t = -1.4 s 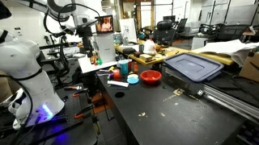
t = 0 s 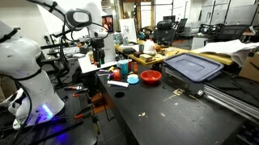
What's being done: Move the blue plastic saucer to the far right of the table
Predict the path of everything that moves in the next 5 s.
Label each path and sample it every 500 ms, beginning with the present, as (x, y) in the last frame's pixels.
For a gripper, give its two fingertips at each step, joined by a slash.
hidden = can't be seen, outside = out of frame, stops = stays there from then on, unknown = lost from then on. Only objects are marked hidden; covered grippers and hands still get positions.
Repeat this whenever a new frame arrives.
gripper: (99, 67)/(103, 64) (110, 72)/(112, 67) (117, 77)/(119, 71) (120, 78)/(121, 73) (120, 81)/(120, 76) (123, 81)/(123, 76) (127, 79)/(128, 73) (131, 83)/(131, 76) (134, 86)/(134, 78) (135, 85)/(135, 77) (135, 84)/(134, 80)

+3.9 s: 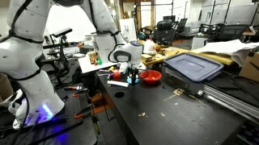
blue plastic saucer: (133, 81) (133, 81) (133, 81) (133, 81) (132, 80) (130, 80) (130, 78) (133, 76) (138, 77) (145, 81) (153, 86)
gripper: (134, 86)/(134, 78) (135, 85)/(134, 77) (135, 85)/(134, 80) (135, 81)/(134, 79) (134, 80)/(133, 78) (131, 81)/(131, 79) (130, 80)/(130, 79) (133, 78)/(133, 76) (137, 78)/(138, 76) (141, 80)/(142, 78) (150, 86)/(151, 85)

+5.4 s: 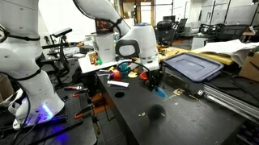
blue plastic saucer: (160, 92) (162, 104) (162, 106) stops
gripper: (156, 92)/(158, 90) (160, 98)/(164, 95) (155, 100)/(164, 93) (145, 89)/(151, 82) (142, 94)/(145, 87) (147, 97)/(146, 90) (151, 93)/(148, 87) (151, 93)/(148, 87) (151, 96)/(148, 89) (154, 100)/(151, 92) (154, 97)/(150, 88)

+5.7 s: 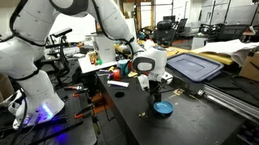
blue plastic saucer: (163, 108) (172, 114) (180, 120) (185, 122) stops
gripper: (156, 103)/(151, 94) (162, 108)/(156, 99) (168, 115)/(162, 106) (173, 121)/(166, 111) (169, 112)/(162, 104) (161, 98)/(154, 92) (156, 84)/(149, 81) (150, 74)/(143, 72) (147, 71)/(140, 70) (146, 67)/(140, 66) (144, 64)/(138, 64)

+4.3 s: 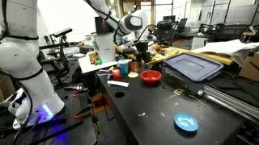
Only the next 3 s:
gripper: (146, 69)/(140, 68) (145, 65)/(139, 65) (143, 63)/(137, 63) (142, 58)/(136, 59) (141, 49)/(135, 50) (141, 49)/(134, 49) (140, 47)/(134, 47)

